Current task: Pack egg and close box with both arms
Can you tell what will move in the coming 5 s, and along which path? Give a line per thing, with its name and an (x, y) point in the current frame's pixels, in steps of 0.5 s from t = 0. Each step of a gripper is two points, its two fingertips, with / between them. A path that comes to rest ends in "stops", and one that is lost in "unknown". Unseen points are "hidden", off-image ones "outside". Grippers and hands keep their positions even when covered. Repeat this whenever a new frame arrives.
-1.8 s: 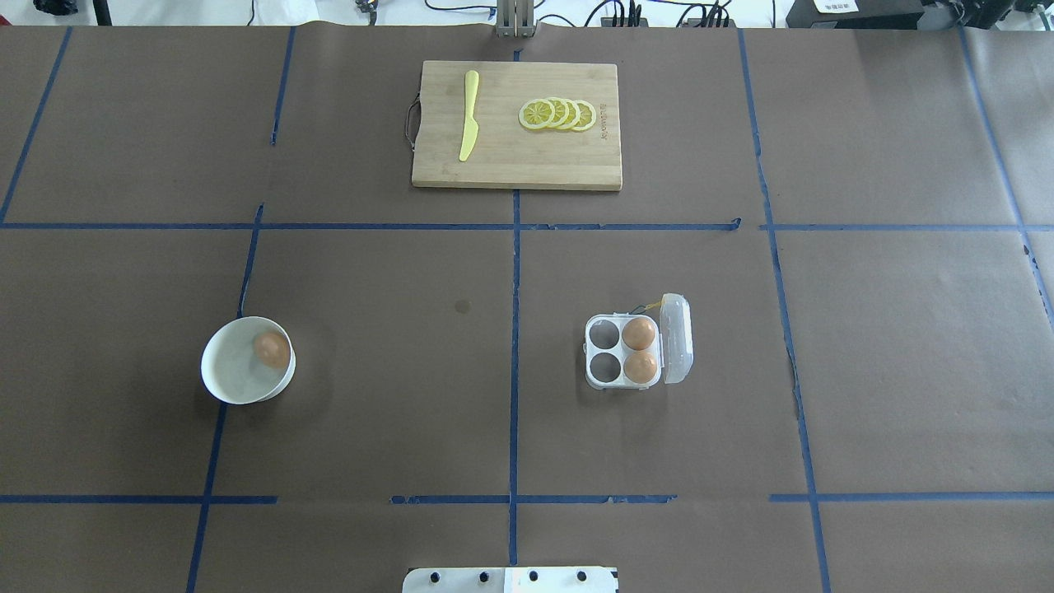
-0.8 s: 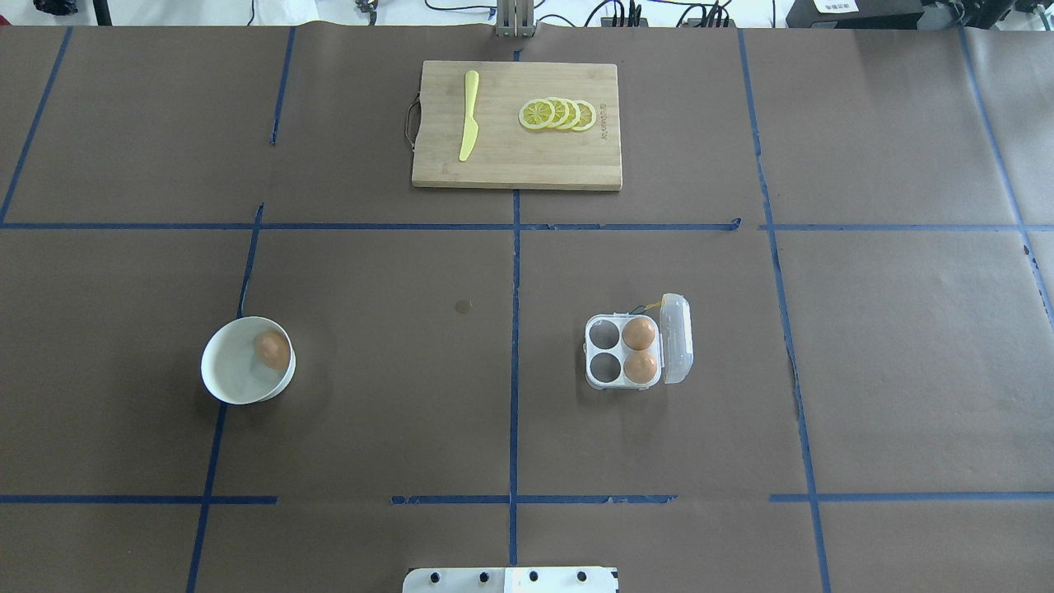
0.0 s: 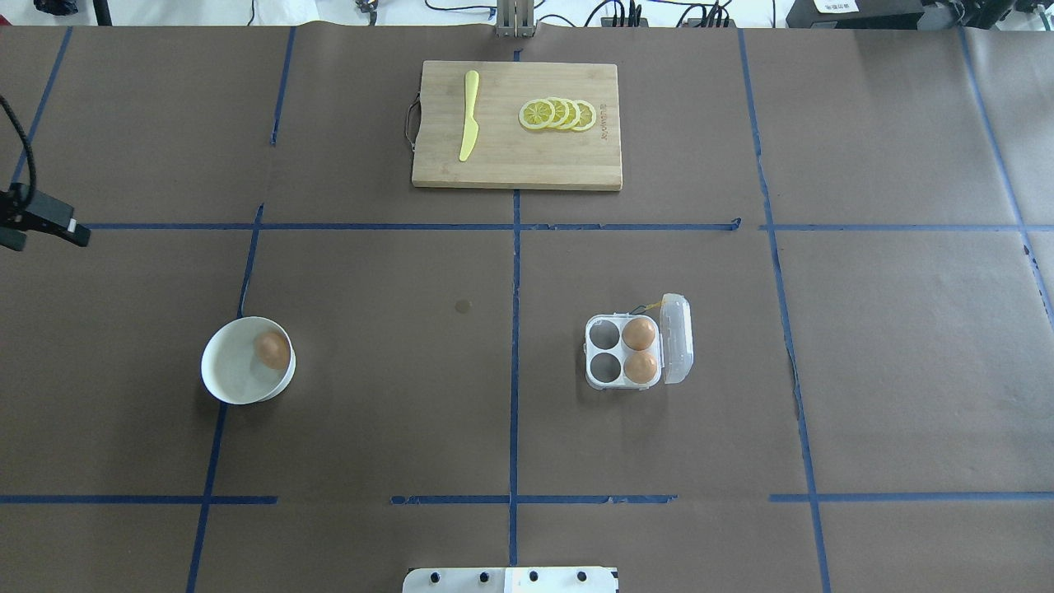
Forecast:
brown egg: (272, 349) (272, 349) (272, 349) (272, 349) (272, 351) (272, 353) (270, 354) (268, 354) (271, 354) (358, 340) (445, 327)
robot's left gripper: (24, 243)/(83, 240) (159, 311)/(214, 284) (218, 332)/(266, 297) (236, 350)/(278, 321) (244, 367)/(282, 343) (246, 369)/(282, 345) (249, 369)/(282, 348) (255, 366)/(280, 350) (257, 359)/(282, 342) (281, 345)/(308, 327) (410, 330)/(438, 314)

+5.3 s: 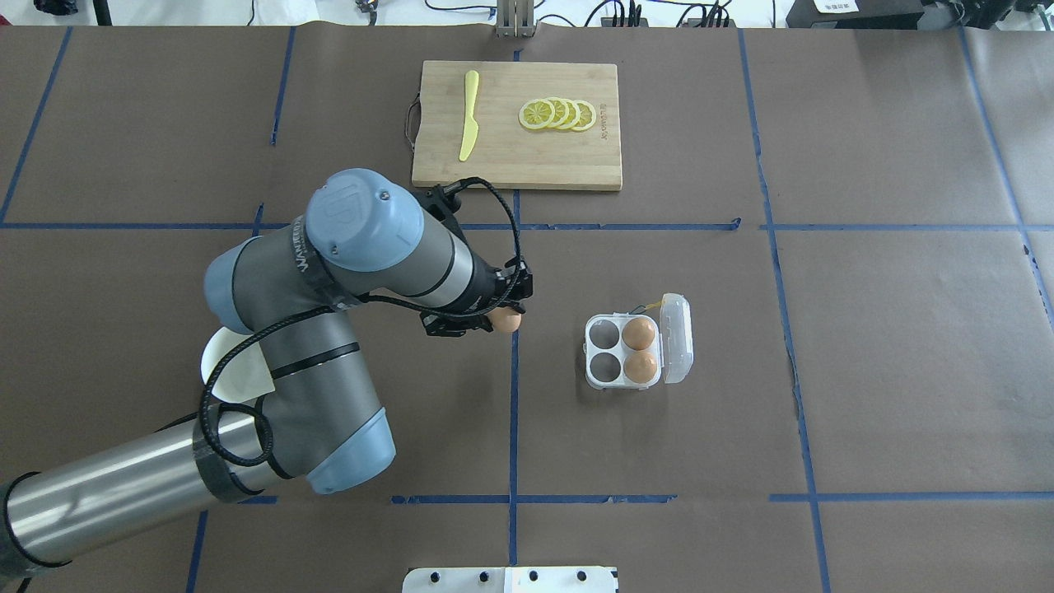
brown egg: (506, 318) (558, 327) (606, 337) (611, 351) (613, 364) stops
robot's left gripper: (490, 327)/(518, 312) (564, 339)/(593, 324) (593, 343)/(623, 329) (597, 358)/(628, 346) (585, 372)/(643, 349) (543, 351)/(604, 325) (436, 293)/(495, 272) (360, 253)/(417, 236) (333, 236)/(390, 221) (321, 232)/(379, 217) (257, 218)/(315, 211)
robot's right gripper: outside outside outside outside outside outside (931, 256)/(980, 266) (754, 283)/(808, 292) (589, 311)/(652, 327) (584, 302)/(647, 321) (685, 274)/(748, 296)

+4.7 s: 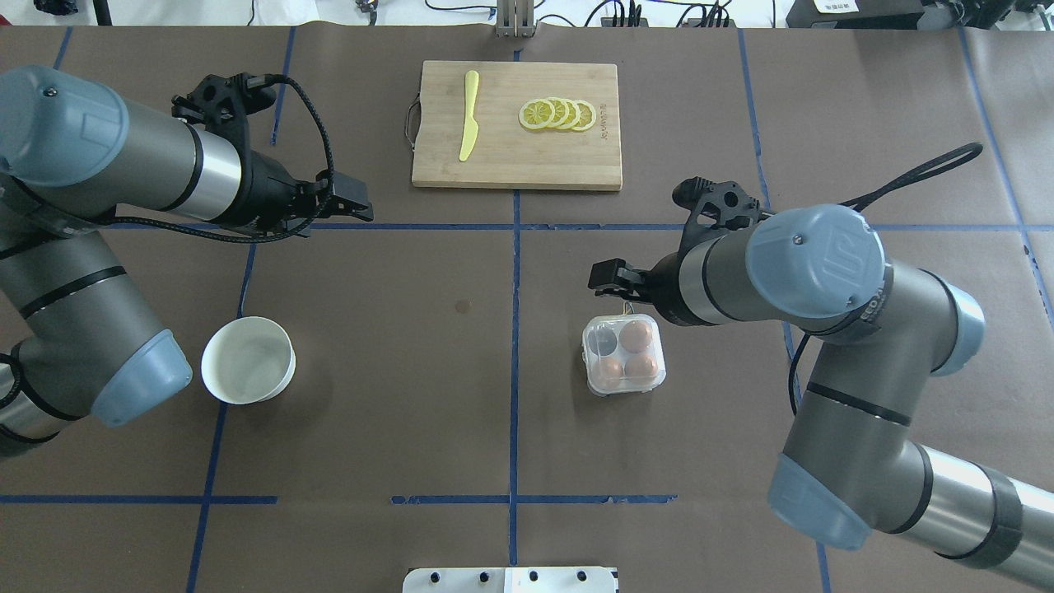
robot's left gripper: (312, 229)/(369, 215) (221, 210)/(279, 207) (79, 173)/(139, 188) outside outside outside outside outside outside outside outside
robot's right gripper: (604, 292)/(667, 313) (737, 266)/(801, 285) (933, 232)/(1000, 239) outside outside outside outside outside outside stops

